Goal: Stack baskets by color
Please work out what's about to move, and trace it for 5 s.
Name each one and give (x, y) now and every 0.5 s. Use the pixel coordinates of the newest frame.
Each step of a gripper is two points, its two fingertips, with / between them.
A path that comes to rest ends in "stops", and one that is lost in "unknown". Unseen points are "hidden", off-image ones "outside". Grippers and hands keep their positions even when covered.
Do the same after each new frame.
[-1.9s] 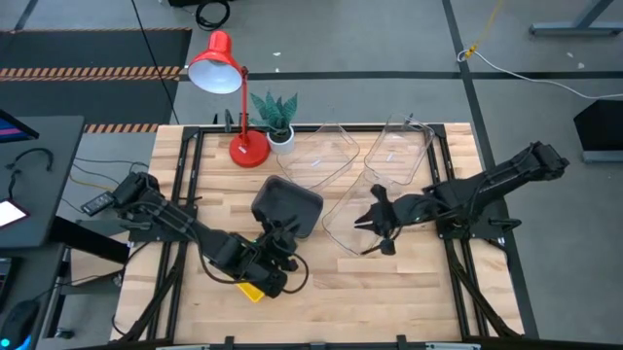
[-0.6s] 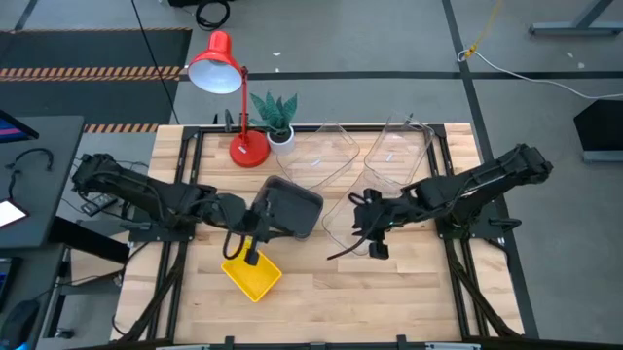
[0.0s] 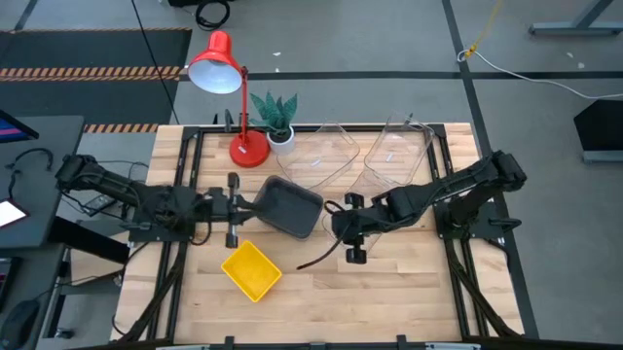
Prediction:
clear plastic basket: (361, 211) (361, 211) (359, 210) (357, 208) (354, 207) (362, 198) (369, 188) (378, 175) (389, 157) (411, 139) (405, 148)
robot's left gripper: (267, 209)/(267, 210) (249, 203)/(249, 204) (243, 202)/(243, 202) stops
robot's right gripper: (337, 237)/(337, 231) (335, 240)/(339, 229) (335, 248)/(339, 238) (334, 248)/(336, 242) (335, 248)/(335, 248) (339, 241)/(339, 241) (350, 227)/(350, 227) (353, 214)/(353, 214) (368, 192)/(368, 192) (389, 172)/(389, 172) (385, 171)/(385, 171)

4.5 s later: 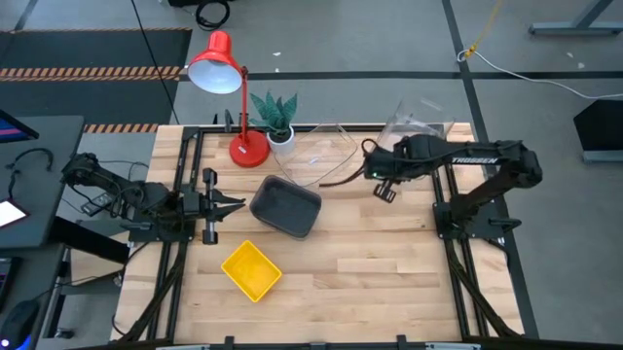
clear plastic basket: (411, 139) (405, 148) (398, 157) (393, 165) (392, 169) stops
clear plastic basket: (398, 152) (396, 157) (395, 163) (393, 168) stops
robot's right gripper: (389, 172)/(389, 172) (385, 171)/(385, 171) (379, 180)/(379, 180) (370, 194)/(374, 190) (358, 182)/(363, 177) (343, 170)/(345, 164) (333, 162)/(335, 156) (345, 140)/(349, 134) (345, 134)/(351, 125) (344, 140)/(349, 132) (348, 136)/(349, 135)

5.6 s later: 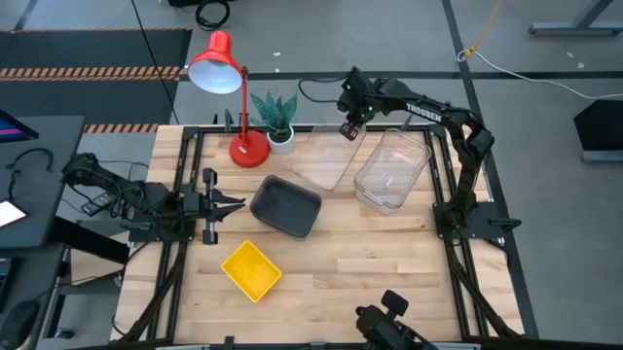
clear plastic basket: (392, 170) (392, 170) (392, 170) (392, 170) (392, 170) (391, 174) (389, 184) (386, 193) (383, 193) stops
clear plastic basket: (391, 173) (391, 173) (391, 173) (391, 173) (391, 173) (390, 177) (388, 187) (386, 196) (383, 195) stops
clear plastic basket: (328, 153) (334, 143) (340, 134) (365, 125) (384, 137) (393, 167) (390, 178) (387, 189) (384, 189) stops
robot's right gripper: (349, 122)/(349, 122) (352, 102)/(352, 102) (361, 95)/(361, 95) (392, 86)/(392, 85) (414, 100)/(414, 99) (416, 132)/(417, 132) (412, 155)/(412, 155) (409, 166)/(411, 163) (404, 152)/(409, 145) (403, 165)/(408, 157) (404, 168)/(413, 156)

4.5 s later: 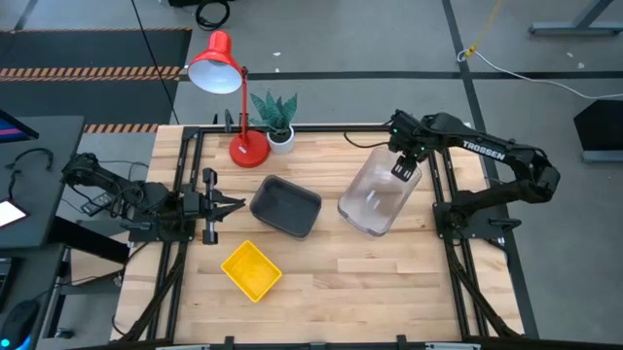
clear plastic basket: (380, 192) (380, 192) (380, 192) (381, 193) (381, 192) (377, 198) (372, 206) stops
clear plastic basket: (380, 193) (380, 193) (380, 193) (381, 193) (381, 193) (377, 200) (372, 209) stops
clear plastic basket: (380, 190) (380, 190) (381, 190) (382, 191) (382, 191) (378, 197) (373, 205) stops
robot's left gripper: (244, 201)/(244, 203) (244, 202)/(244, 203) (244, 201)/(244, 203) (244, 201)/(244, 204) (244, 201)/(244, 204) (243, 200)/(243, 201) (268, 213)/(268, 214) (292, 210)/(292, 211) (302, 210)/(302, 210) (277, 200)/(277, 200) (249, 183)/(249, 183)
robot's right gripper: (403, 165)/(408, 157) (404, 168)/(413, 156) (401, 167)/(411, 152) (406, 164)/(414, 151) (401, 160)/(409, 147) (401, 174)/(408, 161) (392, 176)/(398, 163) (395, 174)/(400, 160) (389, 163)/(395, 150) (384, 167)/(387, 153) (385, 178)/(388, 164)

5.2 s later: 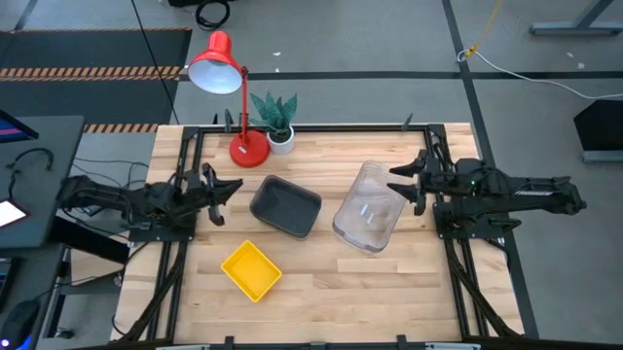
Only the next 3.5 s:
robot's left gripper: (242, 182)/(242, 182) (233, 178)/(233, 179) (235, 186)/(235, 186) (238, 196)/(238, 197) stops

